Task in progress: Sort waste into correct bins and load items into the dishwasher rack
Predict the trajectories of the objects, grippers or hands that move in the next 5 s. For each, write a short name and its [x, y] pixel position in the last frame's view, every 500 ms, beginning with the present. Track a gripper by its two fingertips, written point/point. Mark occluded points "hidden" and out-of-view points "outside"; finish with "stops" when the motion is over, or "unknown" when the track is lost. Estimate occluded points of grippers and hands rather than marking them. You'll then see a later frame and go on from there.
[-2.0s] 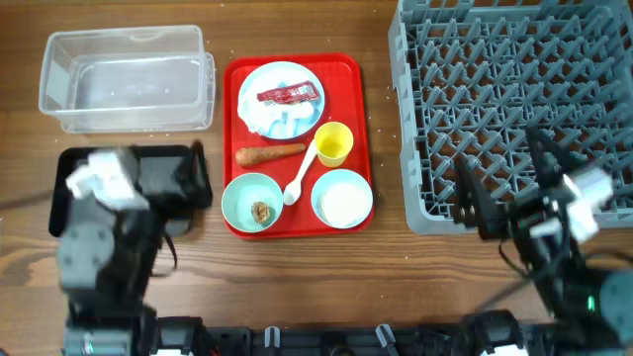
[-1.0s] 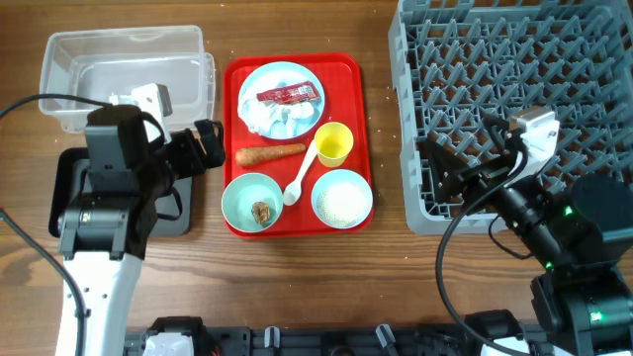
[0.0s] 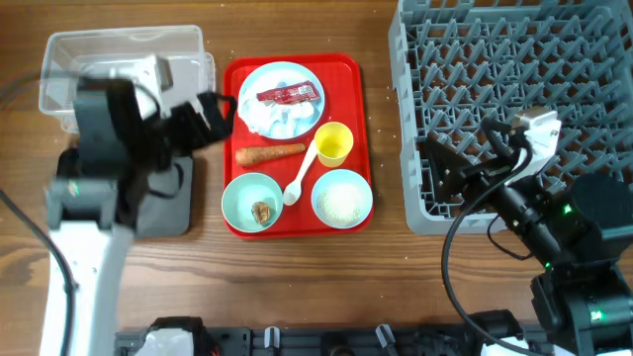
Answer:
red wrapper: [288, 94] [288, 94] hidden hidden hidden hidden [113, 68] stops
large crumpled white napkin: [273, 112] [273, 112] [280, 113] [227, 90] [173, 68] [129, 57] [124, 93] stops
small crumpled white tissue: [295, 101] [295, 101] [295, 101] [294, 100] [294, 99] [294, 98] [294, 98] hidden hidden hidden [145, 90]
robot's left gripper: [189, 117]/[233, 102] [249, 45]/[297, 33] [269, 98]/[310, 89] [285, 106]/[285, 106] [224, 21]/[224, 21] [109, 46]/[146, 20] [144, 30]/[192, 7] [265, 83]/[310, 79] [290, 101]/[290, 101] [123, 10]/[132, 5] [112, 57]/[157, 34]
robot's right gripper: [427, 140]/[480, 122] [416, 157]/[464, 150] [415, 163]/[463, 157] [411, 161]/[457, 158] stops

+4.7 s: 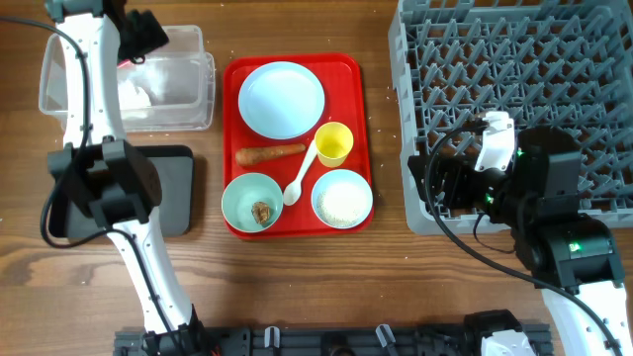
green bowl: [252, 203] [252, 203] [252, 203] [252, 203] [252, 203] [252, 203] [252, 203] [252, 203] [235, 184] [194, 174] [140, 164]
brown food scrap: [260, 213] [260, 213] [260, 213] [260, 213] [260, 213] [260, 213] [260, 213] [260, 213] [231, 189] [206, 178] hidden
robot's left gripper: [115, 69]/[158, 47] [126, 52]/[177, 29] [237, 112]/[289, 108] [282, 125]/[330, 128] [225, 153]/[266, 149] [247, 184]/[289, 180] [259, 193]/[286, 192] [278, 199]/[284, 200] [277, 192]/[277, 192] [207, 155]/[207, 155] [130, 140]/[130, 140]

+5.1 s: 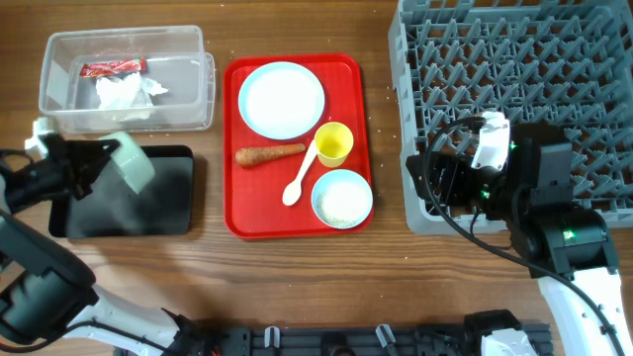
green bowl: [130, 162] [125, 152] [104, 157] [109, 160] [191, 153] [247, 162] [250, 182] [253, 198] stops
brown food scrap: hidden hidden hidden [90, 207] hidden hidden hidden [81, 226] stops
robot's left gripper: [119, 143]/[119, 143] [106, 135]/[106, 135] [82, 141]/[82, 141] [93, 151]/[93, 151] [194, 119]/[194, 119] [268, 167]/[268, 167] [267, 192]/[289, 191] [297, 168]/[329, 174] [353, 199]/[378, 217] [360, 202]/[366, 207] [356, 204]/[364, 210]
robot's right gripper: [409, 161]/[454, 164] [409, 162]/[454, 165] [411, 168]/[456, 172] [411, 167]/[457, 172] [411, 163]/[457, 167] [412, 164]/[457, 167] [412, 164]/[457, 168] [412, 164]/[457, 168] [421, 153]/[470, 158] [458, 145]/[516, 147] [464, 148]/[522, 152]

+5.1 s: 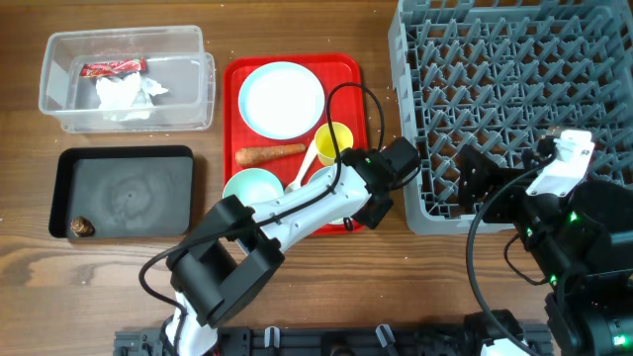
blue bowl: [334, 194] [332, 189] [331, 187] [238, 167] [158, 152] [129, 160] [116, 152] [107, 148] [130, 139] [175, 127] [294, 169]
white rice: hidden hidden [331, 193] [234, 172] [151, 162] [127, 192] [123, 201] [127, 200] stops
robot's left gripper: [357, 206]/[363, 210] [358, 209]/[358, 209] [356, 199]/[356, 199] [262, 146]/[262, 146] [160, 134]/[161, 134] [116, 146]/[116, 146] [98, 135]/[98, 135] [80, 135]/[80, 134] [80, 135]/[80, 135] [156, 115]/[156, 115] [341, 182]/[341, 182]

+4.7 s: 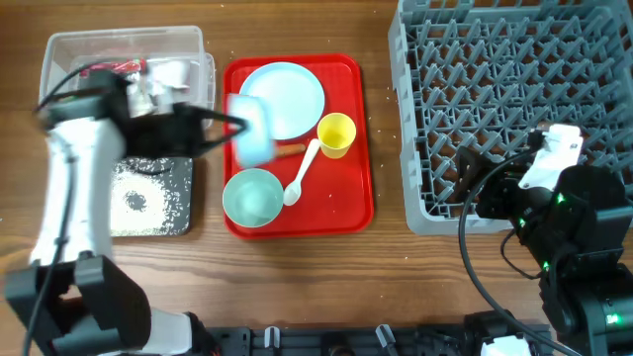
blue bowl: [251, 130] [322, 196] [327, 201] stops
yellow cup: [336, 134] [336, 134] [336, 134] hidden hidden hidden [271, 89] [295, 91] [320, 103] [327, 107] [329, 109]
robot's left gripper: [250, 125]/[250, 125] [351, 203]/[352, 203] [346, 211]/[355, 216] [344, 170]/[376, 184] [334, 132]/[358, 143] [337, 145]/[337, 145] [279, 85]/[279, 85] [299, 86]/[299, 86] [329, 105]/[329, 105] stops
robot's right gripper: [460, 150]/[518, 156] [460, 154]/[517, 160] [460, 155]/[517, 161] [460, 155]/[517, 161] [460, 155]/[517, 161] [455, 151]/[511, 158] [409, 115]/[456, 109] [354, 131]/[366, 102] [347, 129]/[356, 93] [341, 131]/[348, 96] [340, 126]/[345, 100]

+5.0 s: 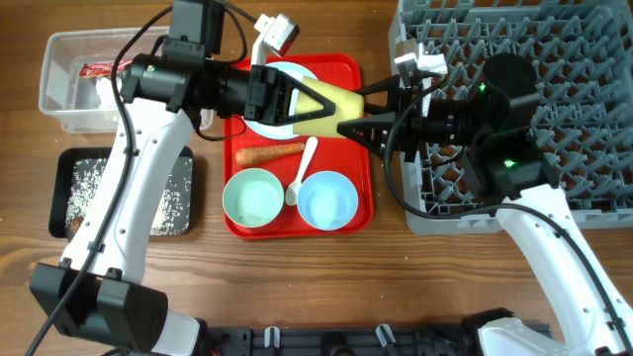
yellow cup: [329, 109] [374, 92] [435, 100] [495, 145] [503, 188] [494, 182] [491, 182] [489, 189] stops
robot's left gripper: [333, 109]/[332, 108] [333, 107]/[333, 106] [302, 102]/[313, 103] [270, 101]/[286, 102] [267, 101]/[284, 102] [262, 101]/[280, 102] [260, 103]/[281, 104] [258, 102]/[284, 104] [297, 98]/[325, 108] [296, 125]/[316, 131] [250, 136]/[273, 144]
robot's right gripper: [340, 126]/[345, 100] [391, 105]/[395, 83] [458, 97]/[469, 93] [497, 149]/[527, 160] [503, 182]/[532, 199] [490, 162]/[519, 176] [491, 160]/[521, 175] [482, 164]/[519, 181] [506, 125]/[552, 141] [500, 122]/[544, 138] [497, 122]/[541, 136]

